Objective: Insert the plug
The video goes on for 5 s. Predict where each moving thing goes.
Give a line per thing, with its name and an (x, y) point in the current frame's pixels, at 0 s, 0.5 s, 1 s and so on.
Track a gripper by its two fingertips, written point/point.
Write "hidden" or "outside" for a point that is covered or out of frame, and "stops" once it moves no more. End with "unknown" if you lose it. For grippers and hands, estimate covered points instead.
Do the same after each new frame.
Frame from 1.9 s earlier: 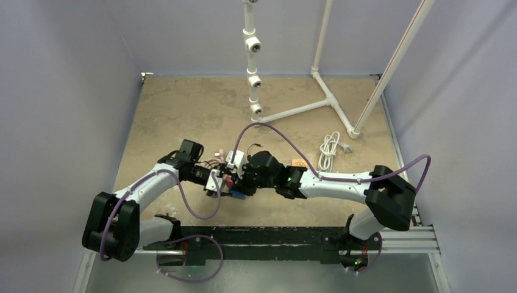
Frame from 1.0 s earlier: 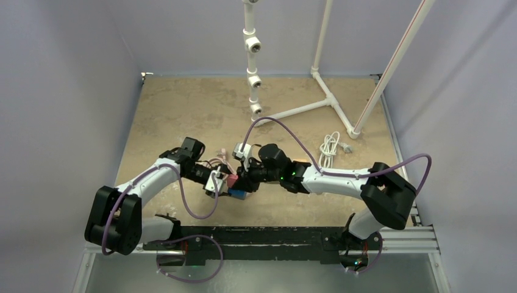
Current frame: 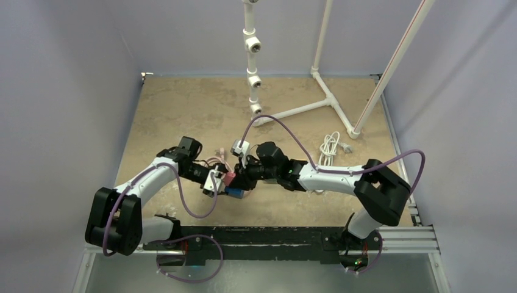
pink plug adapter: (230, 179) (226, 180) (225, 179) (225, 179) (229, 172) (230, 170) stops
blue cube socket: (235, 190) (231, 190) (229, 190) (229, 189) (231, 184) stops
robot's left gripper: (233, 178)/(228, 193) (229, 179)/(222, 194) (228, 180)/(222, 195) (228, 178)/(222, 194) (229, 170)/(223, 195) stops
robot's right gripper: (232, 184)/(233, 181) (227, 184)/(228, 181) (226, 185)/(228, 182) (227, 183)/(228, 180) (229, 175)/(231, 172) (229, 173)/(230, 170) (229, 172)/(230, 169) (230, 173)/(232, 167) (231, 171)/(235, 162) (231, 171)/(232, 168) (231, 170)/(232, 167)

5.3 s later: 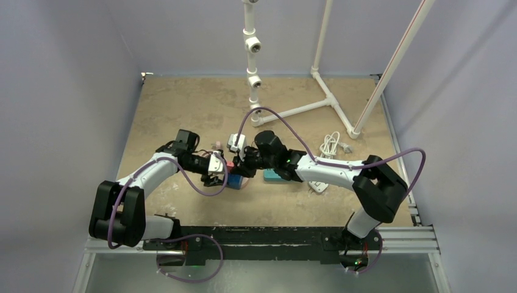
robot's left gripper: (231, 168)/(228, 183) (230, 168)/(228, 183) (230, 168)/(227, 183) (229, 168)/(227, 183) (226, 168)/(224, 183) (223, 167)/(222, 182) (216, 158)/(216, 180) (218, 164)/(217, 173) (219, 167)/(218, 171) (219, 169)/(218, 175) (228, 169)/(222, 193)
robot's right gripper: (231, 171)/(232, 168) (230, 173)/(231, 170) (230, 173)/(231, 170) (229, 175)/(230, 171) (226, 175)/(227, 171) stops

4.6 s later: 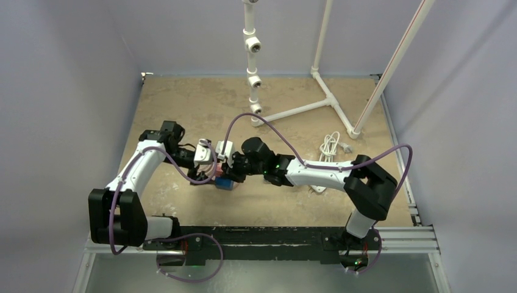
robot's left gripper: (221, 163)/(217, 182) (229, 168)/(224, 193) (230, 170)/(227, 186) (230, 170)/(227, 186) stops

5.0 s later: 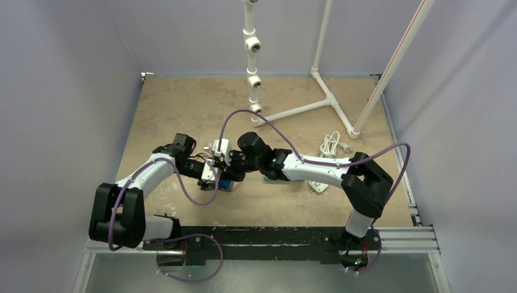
robot's left gripper: (230, 174)/(226, 190) (229, 175)/(225, 190) (227, 169)/(221, 194) (219, 161)/(219, 186) (217, 157)/(219, 182) (215, 157)/(217, 182) (214, 156)/(216, 182) (212, 155)/(215, 181) (212, 159)/(215, 184) stops
robot's right gripper: (222, 175)/(223, 171) (222, 180)/(225, 171) (228, 172)/(234, 159) (227, 167)/(235, 149) (221, 161)/(227, 147) (223, 157)/(230, 143) (224, 155)/(231, 142) (229, 156)/(237, 144) (234, 138)/(234, 138) (224, 159)/(224, 159) (226, 164)/(226, 164)

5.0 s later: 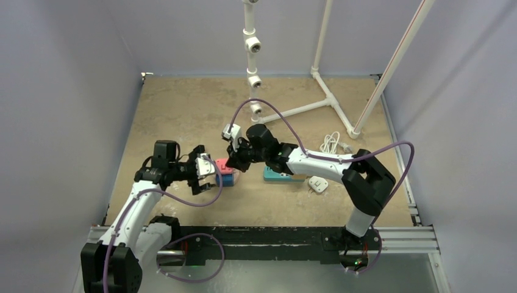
orange cube adapter: (300, 171) (300, 171) (300, 171) (300, 171) (300, 171) (300, 171) (300, 171) (300, 170) (299, 169) (301, 166) (304, 161)
robot's left gripper: (211, 160)/(215, 185) (218, 169)/(218, 193) (220, 167)/(220, 190) (220, 169)/(220, 184) (220, 172)/(220, 184) (219, 172)/(220, 184) (219, 171)/(219, 185) (207, 150)/(212, 174) (193, 134)/(202, 158) (191, 116)/(201, 142) (193, 117)/(203, 143)
robot's right gripper: (226, 164)/(226, 164) (224, 166)/(224, 166) (223, 168)/(223, 168) (223, 169)/(223, 169) (222, 169)/(222, 169) (223, 171)/(223, 171) (223, 171)/(223, 171) (220, 164)/(233, 146) (283, 158)/(305, 162) (308, 170)/(327, 184) (311, 171)/(330, 184)

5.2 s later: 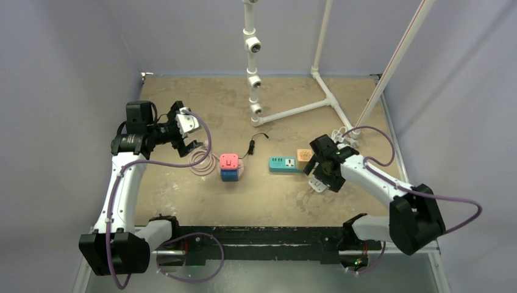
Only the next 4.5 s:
white plug adapter: (318, 184) (314, 183) (293, 175) (245, 115) (238, 113) (232, 112) (234, 126) (235, 137) (235, 130) (234, 124)
robot's left gripper: (192, 117)/(203, 143) (192, 116)/(203, 141) (205, 114)/(213, 142) (228, 119)/(235, 146) (229, 107)/(240, 128) (234, 114)/(235, 117) (239, 130)/(239, 133) (239, 141)/(238, 147) (223, 113)/(230, 146) (225, 108)/(232, 141)
robot's right gripper: (310, 174)/(329, 187) (309, 176)/(324, 186) (287, 176)/(302, 180) (244, 115)/(260, 118) (228, 107)/(243, 109) (226, 112)/(240, 113) (237, 129)/(247, 115) (236, 138)/(236, 136) (240, 122)/(242, 121) (233, 122)/(234, 121)

